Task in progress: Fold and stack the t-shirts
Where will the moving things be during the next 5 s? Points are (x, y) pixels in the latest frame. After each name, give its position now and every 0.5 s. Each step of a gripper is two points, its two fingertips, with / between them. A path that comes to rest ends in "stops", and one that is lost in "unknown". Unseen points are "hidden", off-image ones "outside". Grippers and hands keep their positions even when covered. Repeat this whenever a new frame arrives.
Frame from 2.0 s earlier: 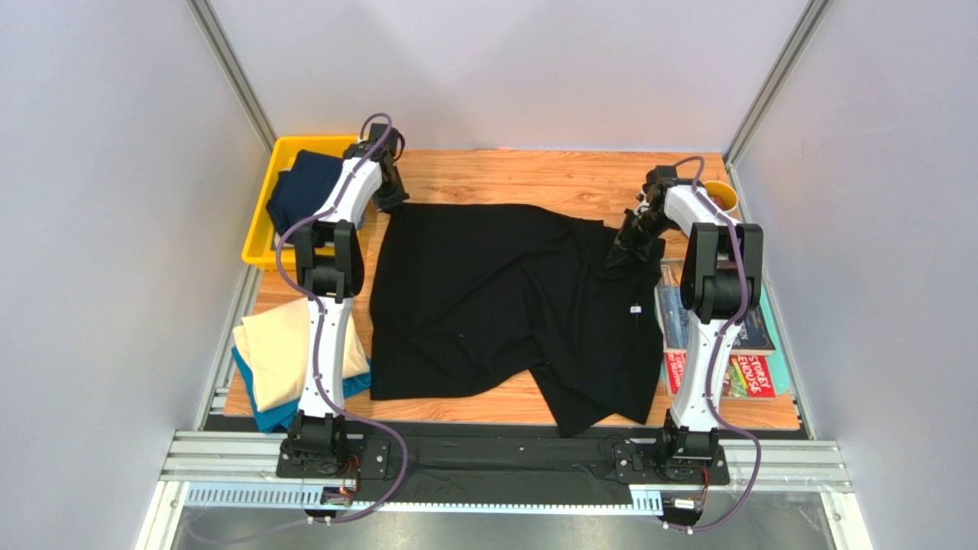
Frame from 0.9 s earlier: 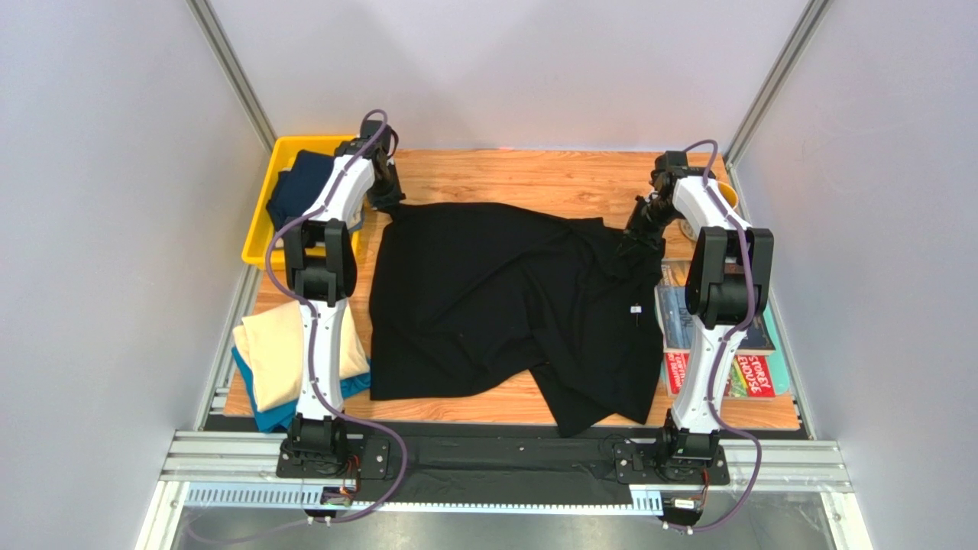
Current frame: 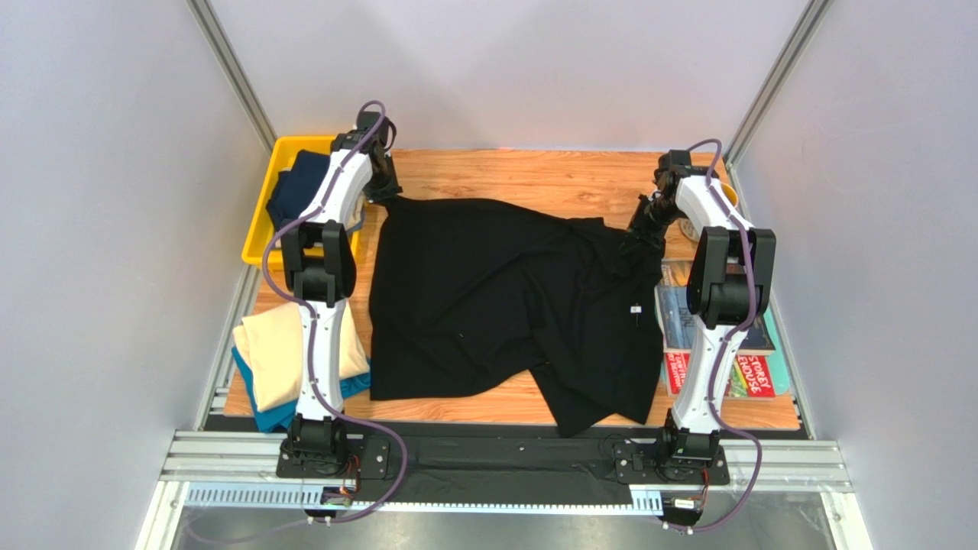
robot's left gripper: (390, 206)/(390, 206) (385, 209)/(398, 206) (388, 206)/(402, 200) (385, 209)/(399, 203) (391, 208)/(395, 207) (395, 206)/(395, 206) (394, 202)/(394, 202) (393, 194)/(393, 194) (395, 182)/(395, 182) (396, 183)/(396, 183) (394, 173)/(394, 173)
robot's right gripper: (622, 252)/(622, 252) (622, 252)/(622, 252) (622, 266)/(622, 266) (620, 265)/(620, 265) (618, 264)/(618, 264) (619, 257)/(619, 257) (629, 229)/(629, 229) (637, 203)/(637, 203) (649, 179)/(649, 179) (651, 166)/(651, 166) (651, 150)/(651, 150)

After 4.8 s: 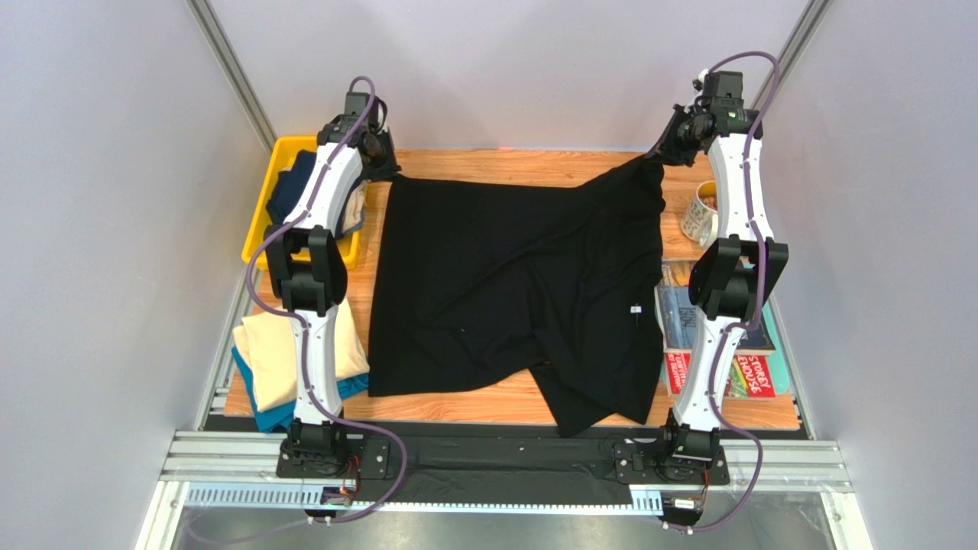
black t-shirt: (521, 290) (521, 283) (520, 284) (520, 298) (521, 312) (523, 319) stops
robot's left gripper: (394, 178)/(394, 178) (393, 169)/(393, 169) (384, 171)/(384, 171) (392, 200)/(392, 200) (382, 220)/(382, 220) (378, 239)/(378, 239) (377, 249)/(377, 249) (375, 257)/(375, 257) (363, 264)/(376, 263) (382, 231)/(395, 229) (410, 259)/(422, 259)
robot's right gripper: (651, 158)/(651, 158) (651, 144)/(651, 144) (652, 157)/(652, 157) (639, 205)/(639, 205) (640, 244)/(640, 244) (639, 273)/(639, 273) (640, 281)/(640, 281) (629, 304)/(629, 304) (629, 301)/(640, 306) (617, 261)/(629, 266) (610, 270)/(616, 273)

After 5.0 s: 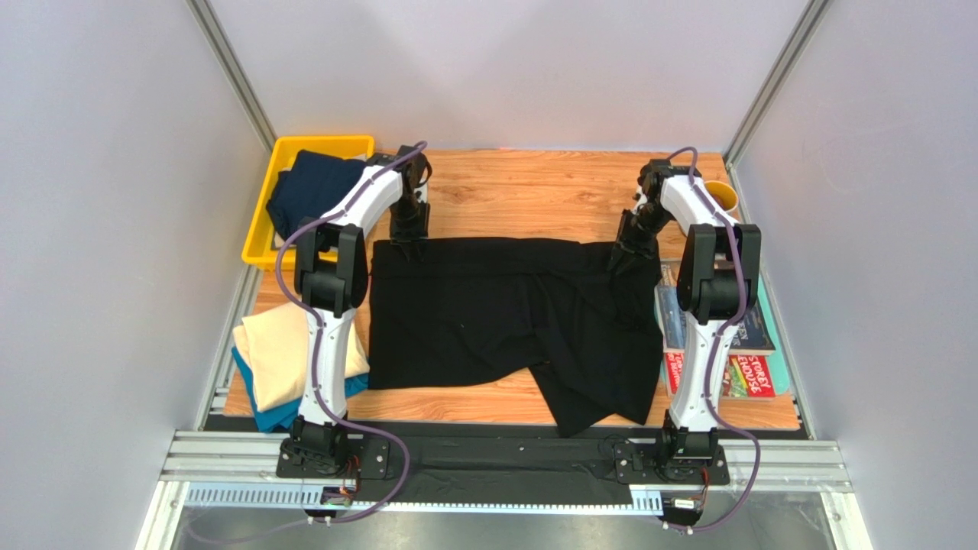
robot's left gripper: (410, 258)/(421, 258) (410, 263)/(421, 262) (410, 263)/(421, 262) (410, 263)/(420, 262) (409, 266)/(419, 266) (408, 269)/(418, 269) (408, 269)/(418, 269) (410, 261)/(420, 261) (409, 263)/(419, 263) (408, 268)/(418, 268) (409, 273)/(409, 273)
robot's right gripper: (610, 269)/(617, 272) (605, 286)/(605, 286) (588, 309)/(588, 309) (586, 293)/(600, 296) (593, 286)/(608, 289) (599, 278)/(600, 278) (600, 292)/(600, 292) (577, 310)/(577, 310) (559, 313)/(573, 315) (605, 263)/(619, 267) (622, 273)/(622, 273)

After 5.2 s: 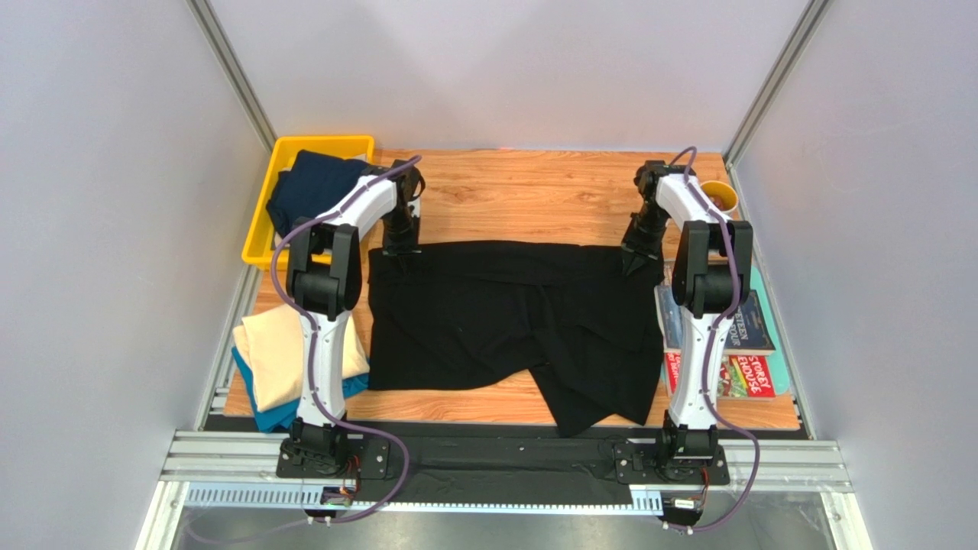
black t-shirt: (521, 322) (523, 315) (524, 298) (524, 270) stops
robot's left gripper: (407, 273)/(407, 273) (412, 254)/(419, 253) (411, 244)/(419, 242) (415, 220)/(425, 216) (406, 184)/(414, 181) (406, 298)/(416, 294) (395, 303)/(407, 299) (395, 306)/(408, 302) stops
robot's right gripper: (629, 274)/(629, 274) (633, 271)/(634, 271) (629, 248)/(634, 252) (616, 205)/(626, 214) (611, 186)/(626, 199) (560, 289)/(587, 295) (590, 361)/(620, 365) (579, 354)/(608, 358) (560, 353)/(588, 354) (579, 358)/(579, 358) (607, 371)/(607, 371)

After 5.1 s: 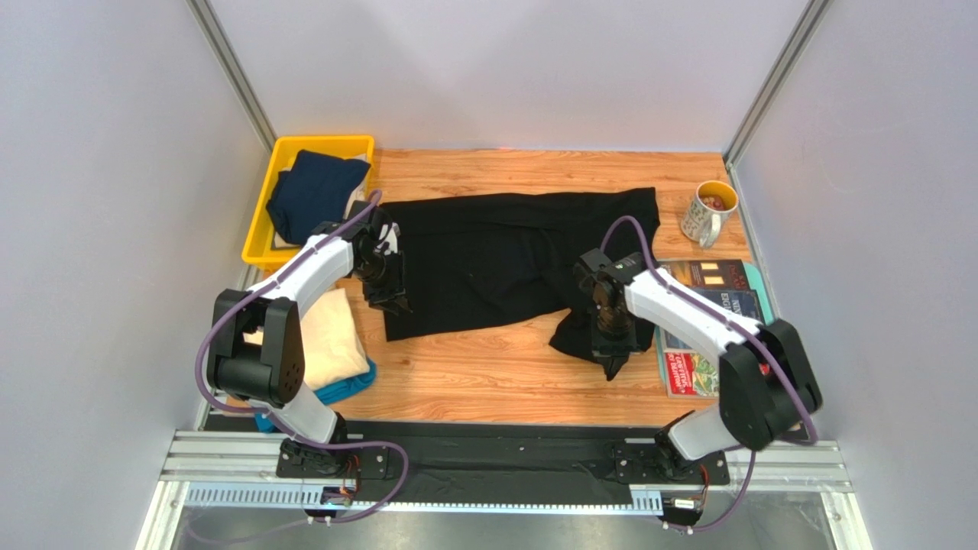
black t-shirt: (526, 267) (527, 272) (524, 277) (524, 277) (524, 277) (524, 277) (525, 275) (528, 267) (528, 255) (523, 254) (506, 261)
robot's left gripper: (399, 312)/(411, 309) (399, 312)/(411, 309) (383, 318)/(400, 316) (366, 332)/(385, 331) (367, 347)/(384, 345) (376, 344)/(387, 343) (382, 344)/(382, 344) (364, 297)/(364, 297) (344, 287)/(344, 287) (355, 279)/(355, 279) (351, 314)/(351, 314)
robot's right gripper: (609, 372)/(609, 372) (616, 397)/(616, 397) (622, 408)/(622, 408) (617, 406)/(617, 406) (615, 401)/(615, 401) (615, 399)/(615, 399) (613, 391)/(613, 391) (636, 327)/(636, 327) (652, 279)/(652, 279) (642, 268)/(642, 268) (644, 289)/(644, 289)

